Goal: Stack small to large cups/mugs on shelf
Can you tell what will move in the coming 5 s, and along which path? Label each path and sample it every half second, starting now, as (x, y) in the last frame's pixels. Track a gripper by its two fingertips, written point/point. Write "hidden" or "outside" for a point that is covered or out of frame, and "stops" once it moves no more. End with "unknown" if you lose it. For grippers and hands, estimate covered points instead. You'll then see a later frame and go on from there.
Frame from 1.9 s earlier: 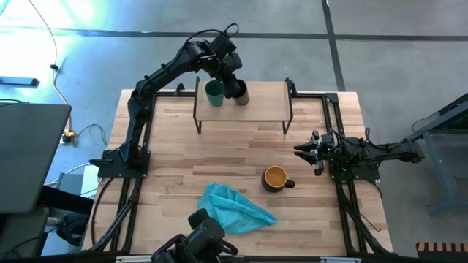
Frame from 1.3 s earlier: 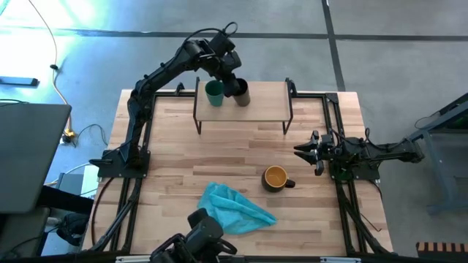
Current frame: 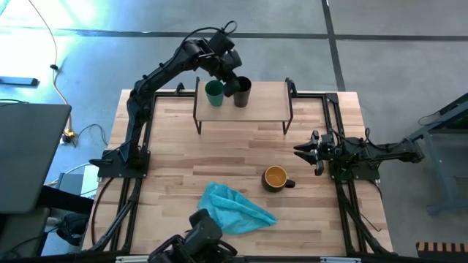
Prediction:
robot's left gripper: (237, 78)/(240, 85) (236, 71)/(240, 79) (226, 56)/(230, 66) (205, 40)/(210, 52) (184, 57)/(185, 70) (170, 68)/(167, 82) (172, 79)/(171, 91) (184, 96)/(183, 105) (195, 115)/(195, 124) (181, 124)/(182, 133) (173, 133)/(175, 140)

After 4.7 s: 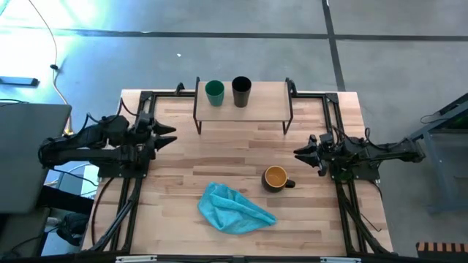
robot's left gripper: (177, 129)/(178, 137) (173, 133)/(174, 140) (172, 127)/(175, 131) (176, 131)/(175, 141) (182, 138)/(179, 150) (181, 143)/(178, 155) (181, 149)/(177, 160) stops
robot's right gripper: (295, 156)/(294, 153) (290, 160)/(289, 156) (290, 160)/(289, 156) (290, 157)/(289, 154) (290, 157)/(289, 153) (290, 157)/(289, 153) (287, 161)/(286, 157) (281, 164)/(282, 160) (274, 170)/(275, 166) (277, 169)/(278, 165) (271, 172)/(269, 167)

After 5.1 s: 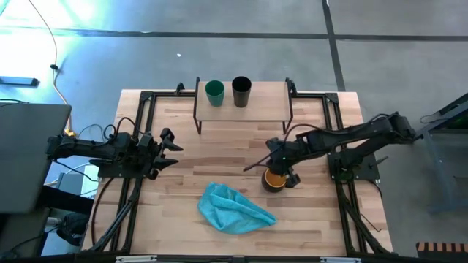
black mug with orange interior: (276, 179) (274, 178) (275, 178) (275, 177) (276, 177) (276, 176) (276, 176) (277, 167) (278, 153) (277, 138) (270, 119)
robot's right gripper: (270, 173)/(268, 168) (267, 176)/(264, 171) (268, 174)/(265, 170) (270, 172)/(266, 168) (268, 174)/(264, 171) (267, 170)/(265, 169) (270, 164)/(270, 164) (278, 157)/(278, 157) (282, 145)/(282, 145) (281, 122)/(281, 122) (271, 104)/(271, 104)

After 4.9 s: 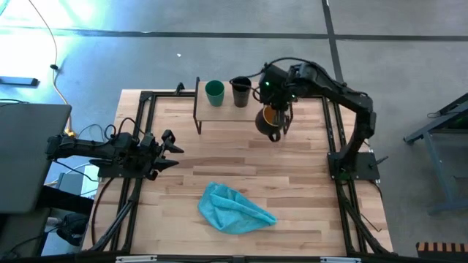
black mug with orange interior: (269, 122) (272, 109) (275, 105) (275, 100) (271, 97) stops
robot's right gripper: (273, 107)/(273, 107) (275, 95)/(275, 95) (278, 90)/(278, 90) (277, 86)/(277, 86) (273, 83)/(273, 83) (273, 83)/(273, 83) (271, 83)/(271, 83) stops

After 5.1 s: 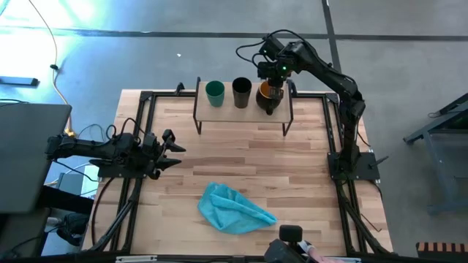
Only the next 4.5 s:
robot's right gripper: (269, 86)/(269, 83) (268, 85)/(268, 81) (268, 87)/(269, 80) (270, 77)/(271, 70) (277, 75)/(278, 67) (295, 66)/(297, 57) (316, 73)/(317, 63) (332, 78)/(332, 68) (338, 85)/(337, 75) (345, 71)/(347, 62)

